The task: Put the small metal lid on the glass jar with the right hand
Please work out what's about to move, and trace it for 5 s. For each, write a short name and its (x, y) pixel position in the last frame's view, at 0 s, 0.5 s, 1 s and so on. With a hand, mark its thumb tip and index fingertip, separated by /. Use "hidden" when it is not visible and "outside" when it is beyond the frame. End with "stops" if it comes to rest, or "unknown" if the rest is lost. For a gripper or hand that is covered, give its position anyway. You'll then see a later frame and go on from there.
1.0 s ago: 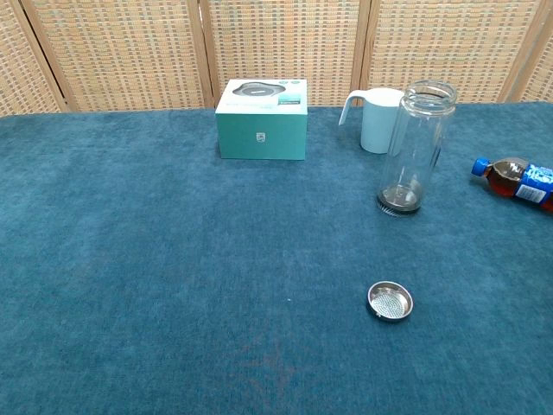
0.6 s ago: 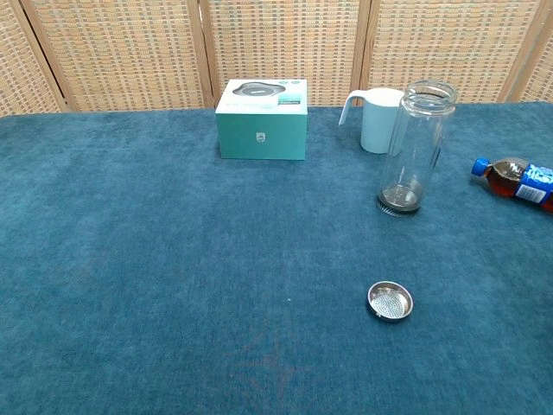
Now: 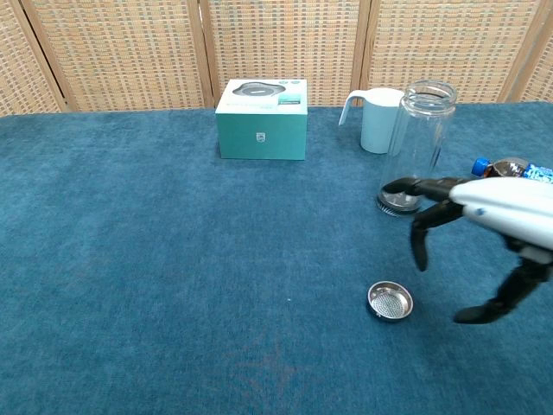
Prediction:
small round metal lid: (390, 301) (390, 301) (390, 301) (390, 301) (388, 280) (392, 180) (441, 51) (432, 82) (432, 86) (429, 102) (429, 102)
five-fingered robot hand: (455, 318)/(423, 269) (389, 296)/(375, 273) (386, 300)/(374, 282) (386, 297)/(381, 289) (387, 275)/(385, 269) (398, 170)/(394, 164) (442, 33)/(443, 27) (433, 66)/(434, 61) (432, 70)/(434, 65) (435, 93)/(411, 22) (456, 61)/(441, 0)

